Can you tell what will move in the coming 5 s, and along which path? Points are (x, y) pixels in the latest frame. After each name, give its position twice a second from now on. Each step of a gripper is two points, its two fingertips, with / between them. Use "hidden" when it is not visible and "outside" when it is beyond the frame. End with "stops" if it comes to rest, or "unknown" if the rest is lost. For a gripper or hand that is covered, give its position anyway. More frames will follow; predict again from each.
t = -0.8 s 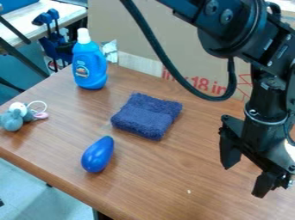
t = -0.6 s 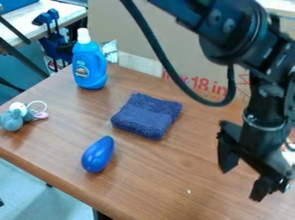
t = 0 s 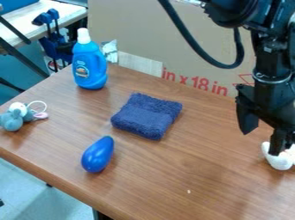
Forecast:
white and orange plush toy: (281, 154) (281, 154) (281, 154) (284, 156) (282, 159) (272, 162) (243, 170) (210, 180) (184, 189) (171, 192) (170, 183)
black robot gripper: (246, 133)/(273, 154) (257, 129)/(284, 148) (262, 135)/(289, 152) (264, 149)/(290, 167) (263, 158)/(286, 175) (256, 166)/(274, 178) (228, 175)/(245, 187) (195, 185)/(212, 197) (167, 194)/(186, 207) (149, 195)/(175, 209) (143, 177)/(179, 191)

